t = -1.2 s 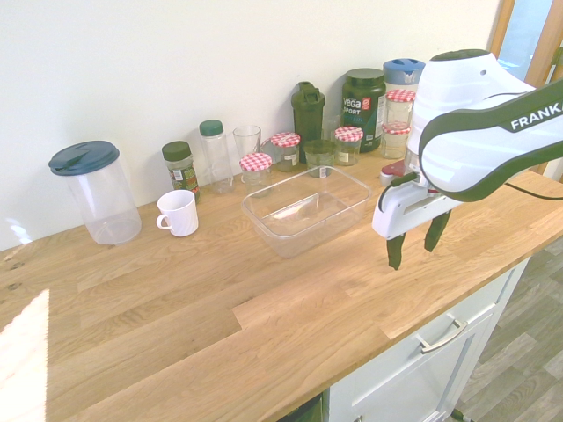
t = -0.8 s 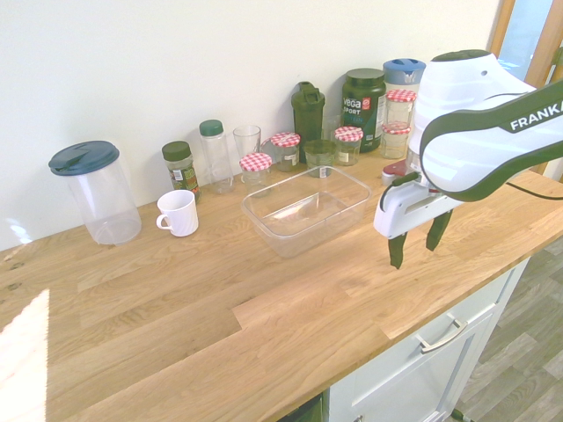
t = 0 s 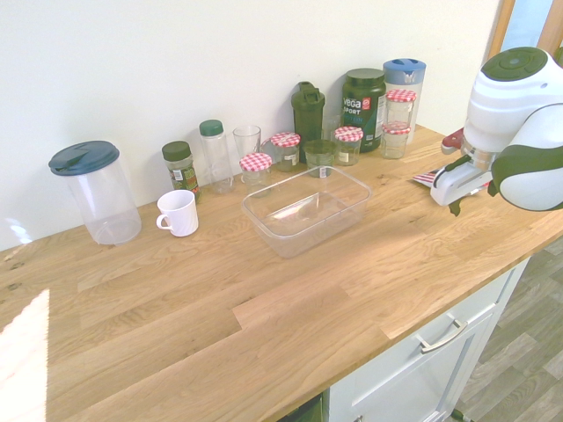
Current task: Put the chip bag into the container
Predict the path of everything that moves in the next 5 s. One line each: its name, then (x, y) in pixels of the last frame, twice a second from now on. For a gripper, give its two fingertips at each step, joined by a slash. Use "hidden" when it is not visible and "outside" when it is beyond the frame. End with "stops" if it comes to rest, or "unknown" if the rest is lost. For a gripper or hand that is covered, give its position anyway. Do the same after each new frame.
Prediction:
red and white chip bag: (454, 182) (454, 182) (454, 182) (453, 182) (453, 182) (440, 178) (411, 165) (366, 156) (337, 168) (331, 179) (332, 179)
robot gripper: (457, 215)/(492, 195) (467, 194)/(496, 175) (459, 196)/(488, 178) (462, 195)/(483, 182) (468, 193)/(477, 188) (460, 182)/(465, 179) (431, 158)/(436, 154) (381, 141)/(387, 137) (351, 153)/(356, 149) (345, 167)/(354, 162) (344, 171)/(358, 163)

